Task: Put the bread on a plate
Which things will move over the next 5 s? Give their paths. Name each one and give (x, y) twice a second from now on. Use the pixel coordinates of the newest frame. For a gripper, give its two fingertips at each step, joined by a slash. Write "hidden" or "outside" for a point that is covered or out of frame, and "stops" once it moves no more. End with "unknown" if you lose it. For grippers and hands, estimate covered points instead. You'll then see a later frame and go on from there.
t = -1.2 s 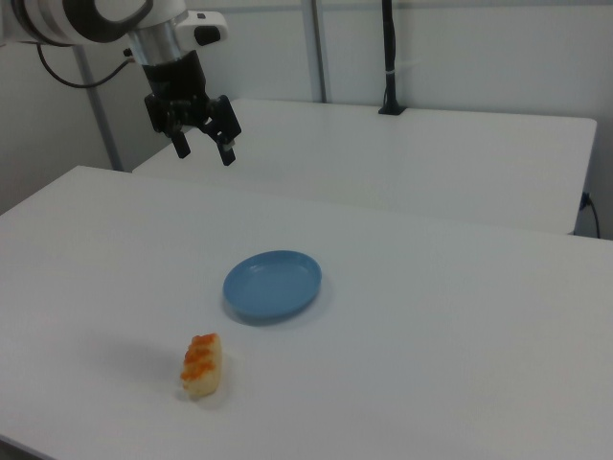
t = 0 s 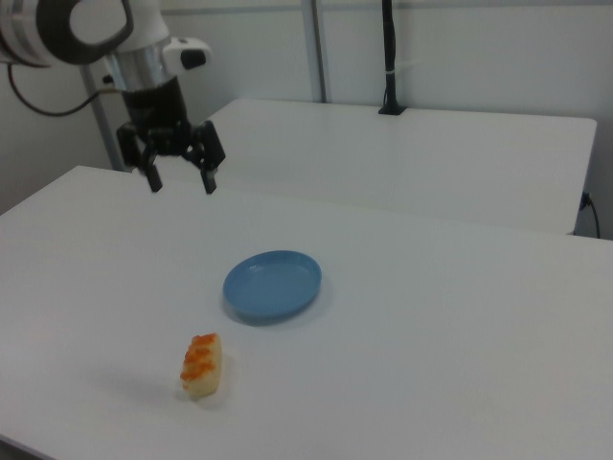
bread loaf with orange top: (201, 365) (201, 365) (201, 365) (201, 365) (202, 366) (202, 366) (205, 355) (214, 313) (225, 261) (235, 209) (252, 226)
gripper: (212, 191)/(163, 190) (192, 270)/(137, 270) (203, 322)/(153, 324) (214, 347)/(167, 352) (227, 360)/(181, 365) (219, 367)/(190, 370) (214, 363)/(201, 364) (213, 313)/(201, 313) (208, 218)/(202, 218) (234, 205)/(229, 204) (261, 230)/(256, 229)

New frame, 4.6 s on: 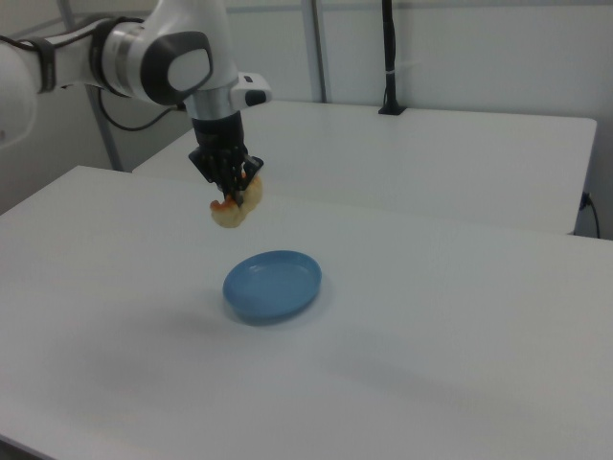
bread loaf with orange top: (238, 199) (255, 232) (273, 264) (281, 278) stops
gripper: (241, 206)/(235, 205) (265, 237)/(260, 236) (279, 273)/(271, 272) (292, 270)/(261, 264) (280, 226)/(247, 220) (228, 167)/(190, 162) (220, 152)/(180, 147) (236, 167)/(199, 160) (236, 173)/(197, 166) (236, 175)/(193, 170) (242, 174)/(199, 168)

